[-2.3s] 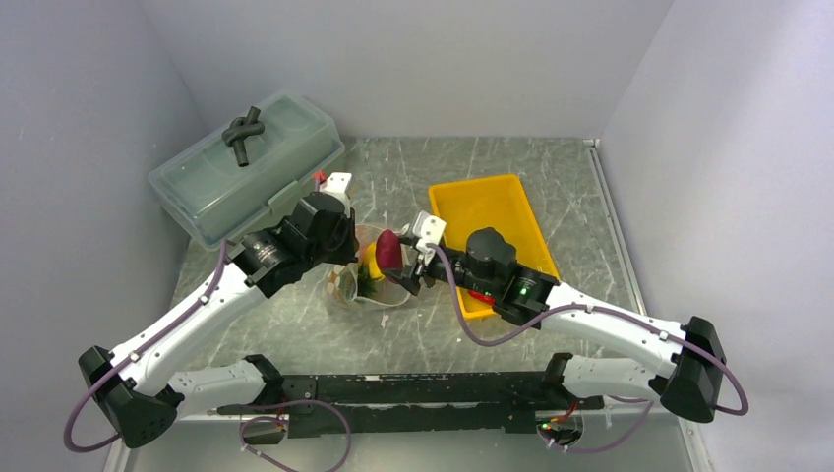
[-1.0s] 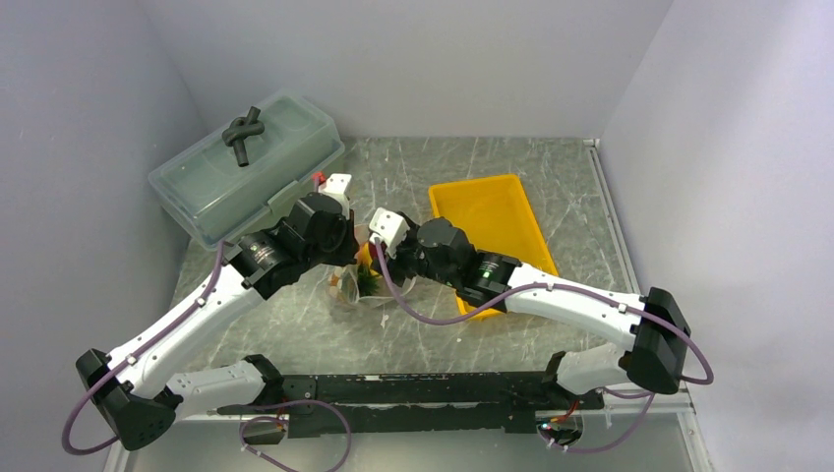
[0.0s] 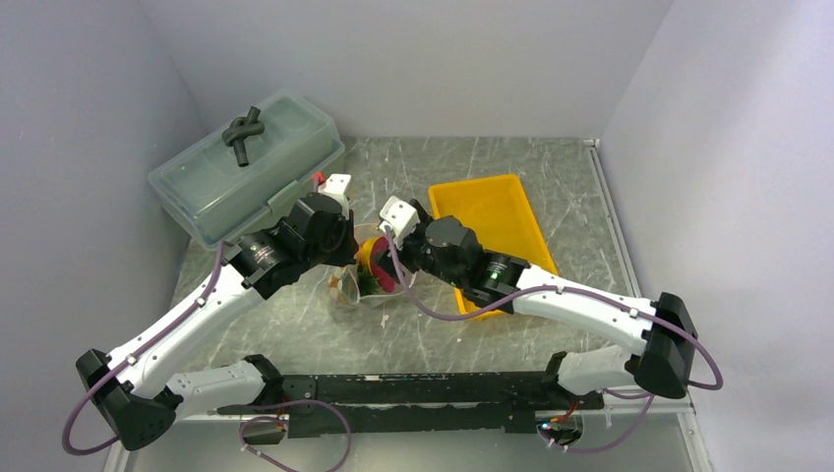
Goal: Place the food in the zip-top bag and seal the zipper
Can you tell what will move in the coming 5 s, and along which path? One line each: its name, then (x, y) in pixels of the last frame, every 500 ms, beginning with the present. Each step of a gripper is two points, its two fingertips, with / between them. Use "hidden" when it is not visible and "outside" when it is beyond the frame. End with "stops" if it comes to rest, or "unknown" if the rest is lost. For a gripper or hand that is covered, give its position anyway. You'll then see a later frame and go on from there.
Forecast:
clear zip-top bag: (366, 269) (367, 269) (367, 269) (368, 265) (372, 246) (364, 249) (364, 246) (366, 248) (367, 257) (368, 261) (369, 264)
purple sweet potato: (383, 266) (382, 269) (381, 271) (380, 267) (373, 245) (370, 245) (378, 251) (385, 260) (386, 273) (386, 279) (388, 283)
robot's left gripper: (357, 246)/(357, 246) (357, 247)/(357, 247) (354, 248)/(354, 248) (352, 247)/(352, 247) (339, 231)/(339, 231) (336, 221)/(336, 221) (348, 261)/(348, 261) (348, 213)/(348, 213) (354, 245)/(354, 245) stops
robot's right gripper: (376, 254)/(398, 222) (390, 237)/(421, 213) (397, 259)/(419, 247) (400, 261)/(401, 261) (390, 224)/(390, 224) (399, 227)/(400, 227) (392, 236)/(415, 227) (413, 214)/(441, 205) (420, 217)/(451, 209) (459, 227)/(493, 225) (487, 251)/(524, 255)

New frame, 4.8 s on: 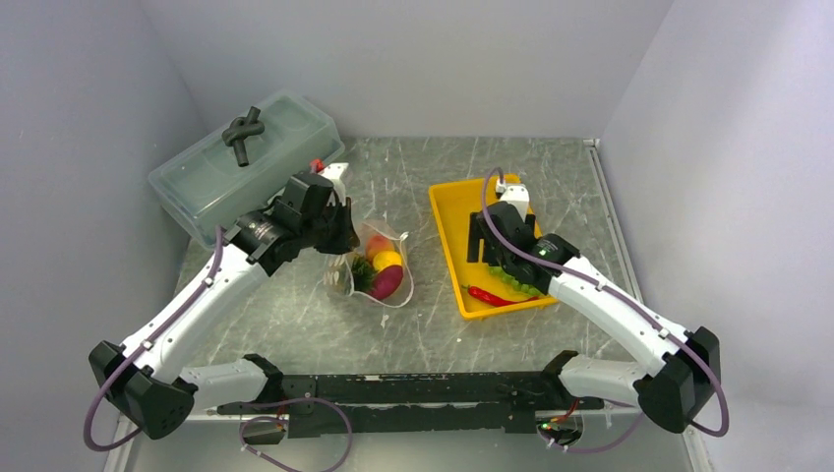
green grape bunch: (516, 279) (516, 279) (516, 279) (516, 279) (514, 276) (515, 270) (509, 251) (487, 241) stops
robot's right gripper: (476, 246)/(510, 248) (491, 256)/(528, 261) (489, 263)/(526, 266) (495, 255)/(531, 269) (504, 266)/(532, 292) (503, 253)/(527, 279) (498, 240)/(520, 255) (475, 230)/(501, 236) (485, 225)/(517, 230) (479, 238)/(512, 241) (484, 247)/(516, 250)

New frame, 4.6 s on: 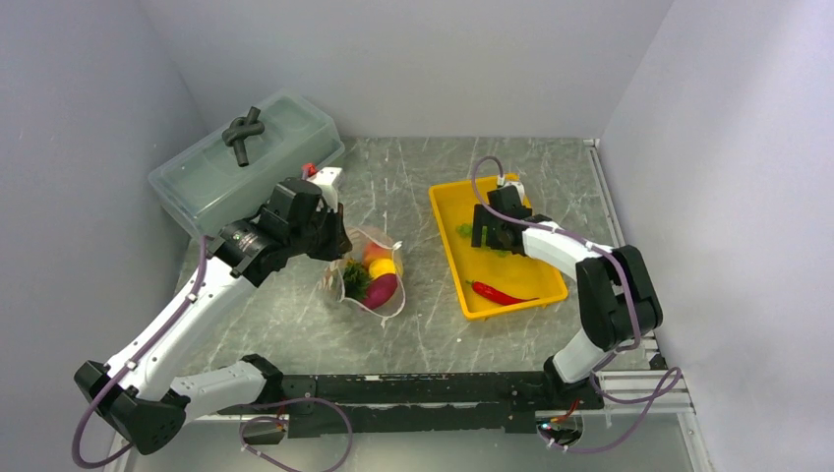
clear zip-top bag: (364, 272) (364, 272) (364, 272) (364, 272) (366, 270) (367, 263) (368, 256) (368, 253) (365, 255) (361, 256) (355, 257)
purple sweet potato: (379, 292) (380, 292) (380, 292) (381, 291) (382, 289) (384, 284) (385, 275) (385, 269) (384, 269) (382, 270) hidden
green grape bunch: (486, 240) (485, 234) (484, 229) (485, 230) (481, 224) (463, 203) (434, 199) (403, 215) hidden hidden hidden
robot's left gripper: (351, 246)/(351, 246) (351, 246)/(351, 246) (352, 246)/(352, 246) (352, 246)/(352, 246) (353, 246)/(353, 246) (354, 241)/(354, 241) (354, 234)/(354, 234) (351, 229)/(351, 229) stops
robot's right gripper: (479, 241)/(512, 243) (483, 248)/(513, 251) (492, 249)/(496, 250) (492, 246)/(492, 246) (491, 233)/(492, 233) (478, 214)/(479, 214) (459, 207)/(460, 207) (418, 224)/(419, 223) (402, 228)/(403, 228) (386, 229)/(387, 229) (376, 236)/(377, 235)

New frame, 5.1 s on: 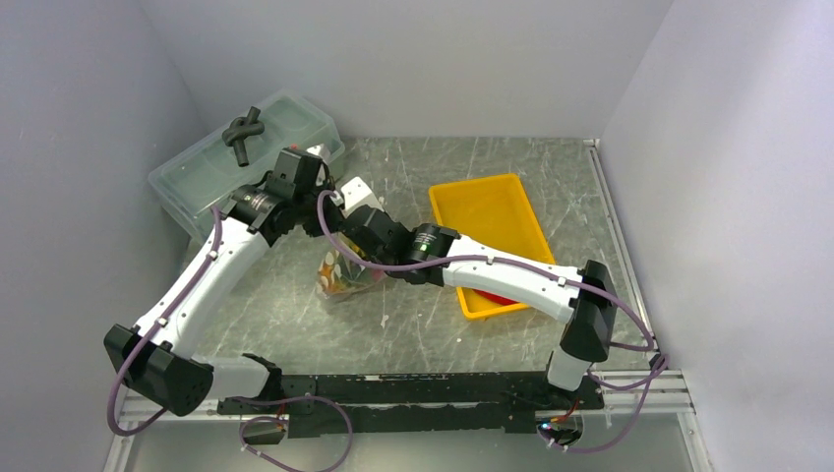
red chili pepper: (499, 295) (499, 295) (499, 295) (499, 295) (499, 295) (499, 295) (499, 295) (499, 295) (497, 287) (504, 280) (501, 271)
robot's right gripper: (376, 238)/(376, 238) (363, 247)/(386, 231) (377, 236)/(403, 220) (434, 228)/(463, 217) (473, 249)/(507, 242) (477, 272)/(510, 265) (471, 287)/(503, 279) (471, 296)/(502, 288) (471, 274)/(500, 270) (485, 258)/(502, 257) (491, 252)/(491, 252)

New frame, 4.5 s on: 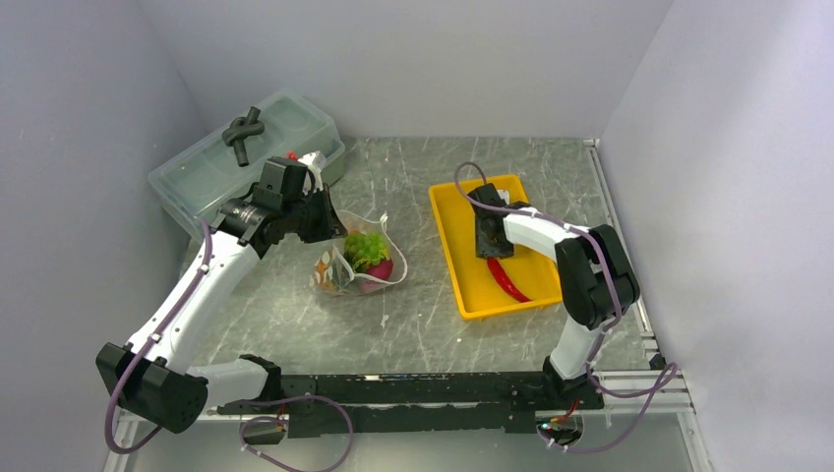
red chili pepper: (504, 279) (501, 270) (497, 261) (485, 248) (458, 236) (430, 223) (409, 214) (389, 212) (378, 220) (371, 230) (364, 239)
robot's right gripper: (487, 256)/(501, 256) (490, 252)/(491, 252) (490, 234)/(491, 234) (496, 205)/(497, 205) (488, 178)/(488, 178) (445, 176)/(445, 176) (422, 171)/(422, 171) (406, 169)/(407, 169) (391, 174)/(391, 174) (387, 183)/(388, 183) (370, 203)/(371, 203)

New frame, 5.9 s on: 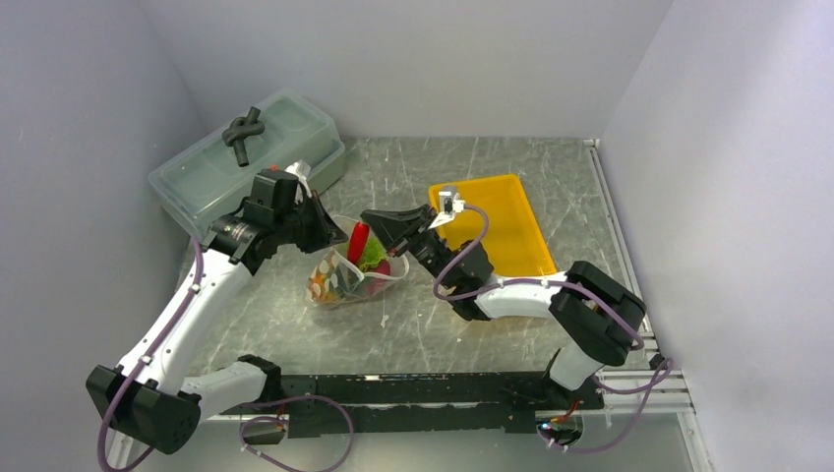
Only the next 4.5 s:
clear zip-top bag: (356, 265) (350, 267) (334, 274) (342, 270) (350, 268) stops
purple sweet potato: (378, 276) (372, 283) (354, 294) (367, 292) (373, 290) (378, 289) (379, 291) stops
green grape bunch: (366, 253) (362, 259) (351, 270) (357, 265) (362, 263) (366, 261) stops
red chili pepper: (357, 245) (355, 256) (350, 268) (358, 273) (368, 274) (378, 275) (382, 278) (382, 280) stops
robot's right gripper: (362, 213)/(363, 212) (360, 229)/(361, 229) (359, 244)/(360, 244) (358, 249)/(360, 248) (376, 257)/(378, 255) (388, 252)/(391, 250) (396, 259)/(398, 257) (373, 270)/(404, 243) (369, 278)/(400, 251) (384, 291)/(403, 267)

